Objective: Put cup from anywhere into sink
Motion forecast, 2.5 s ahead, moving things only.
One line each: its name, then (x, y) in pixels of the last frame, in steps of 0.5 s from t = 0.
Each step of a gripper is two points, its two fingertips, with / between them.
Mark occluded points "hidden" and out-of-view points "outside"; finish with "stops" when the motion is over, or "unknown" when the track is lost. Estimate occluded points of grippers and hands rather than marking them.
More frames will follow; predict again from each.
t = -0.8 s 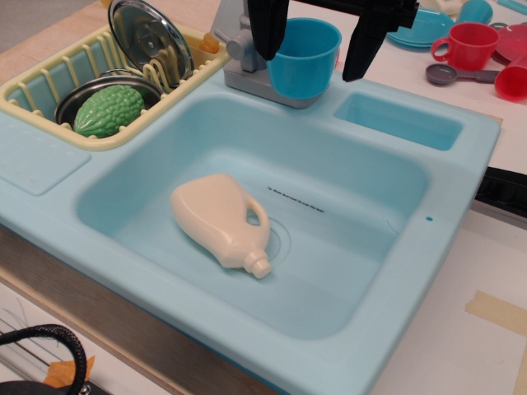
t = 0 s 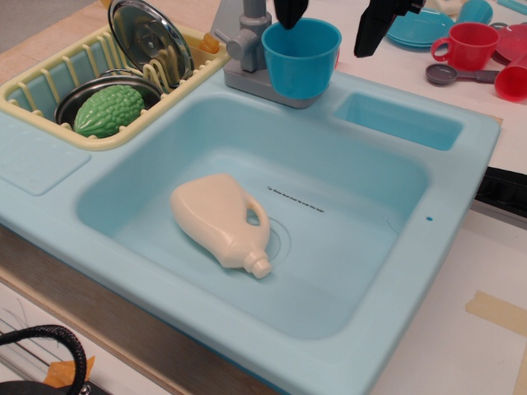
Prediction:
blue plastic cup: (301, 58) (301, 58) (301, 58) (301, 59) (301, 76) (302, 96)
black robot gripper: (288, 29)/(363, 56) (297, 37)/(364, 65) (296, 53)/(356, 83) (301, 78)/(339, 101) (312, 104)/(338, 121) (324, 129)/(342, 142)

